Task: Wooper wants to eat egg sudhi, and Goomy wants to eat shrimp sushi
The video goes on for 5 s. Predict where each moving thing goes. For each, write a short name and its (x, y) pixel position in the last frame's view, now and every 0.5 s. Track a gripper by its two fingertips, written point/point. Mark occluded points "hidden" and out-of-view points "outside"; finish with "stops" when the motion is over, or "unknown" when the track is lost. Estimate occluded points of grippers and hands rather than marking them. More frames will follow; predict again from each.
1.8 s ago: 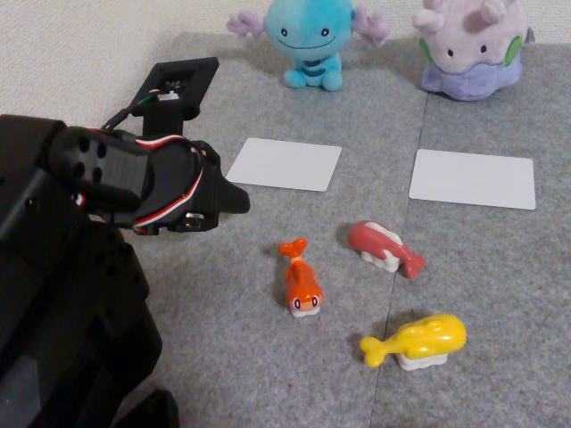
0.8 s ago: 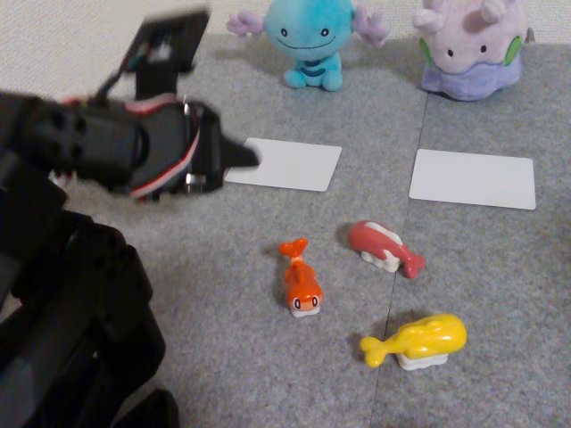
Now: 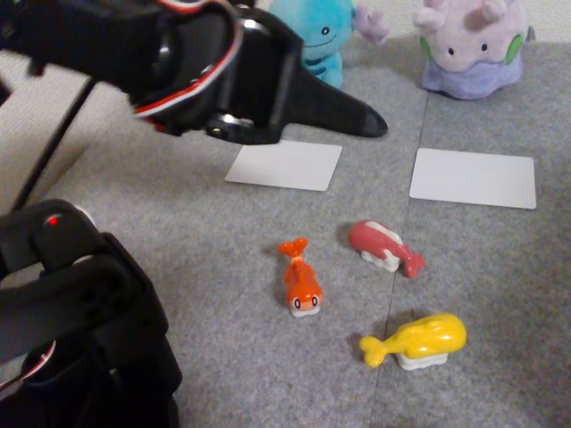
yellow egg sushi toy: (416, 342) (416, 342) (416, 342) (416, 342) (416, 342) (415, 344) (414, 345) (414, 345) (411, 343) (396, 322) (344, 236)
gripper: (320, 123)/(357, 130) (340, 158)/(380, 168) (326, 224)/(364, 240) (357, 264)/(395, 285) (378, 313)/(415, 339) (407, 330)/(442, 359) (416, 326)/(450, 356) (399, 327)/(431, 355) (404, 337)/(415, 348) (407, 336)/(408, 337) (373, 249)/(374, 249)

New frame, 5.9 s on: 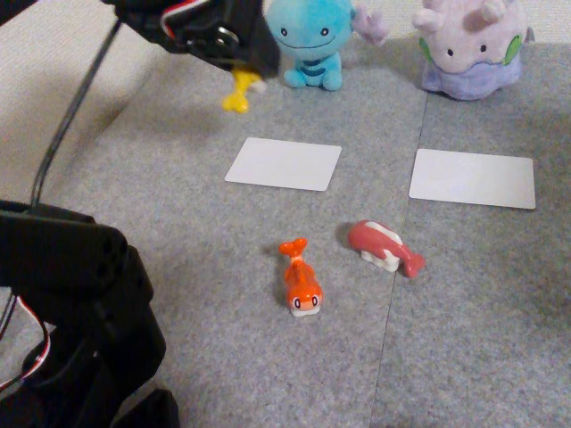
yellow egg sushi toy: (249, 80) (256, 108) (263, 136) (267, 152) (267, 152) (269, 153) (269, 153) (269, 153) (269, 153) hidden hidden
gripper: (244, 70)/(245, 70) (250, 118)/(251, 118) (263, 135)/(264, 135) (268, 161)/(269, 161) (267, 162)/(287, 164) (238, 107)/(263, 108) (193, 97)/(225, 92) (260, 157)/(297, 151) (239, 259)/(274, 255) (280, 271)/(316, 266) (280, 291)/(314, 287)

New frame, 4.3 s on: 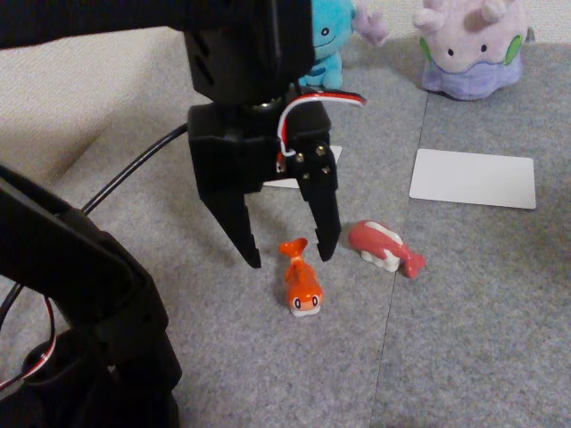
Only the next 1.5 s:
gripper: (262, 269)/(298, 265) (279, 272)/(314, 267) (285, 309)/(318, 306) (290, 307)/(294, 307)

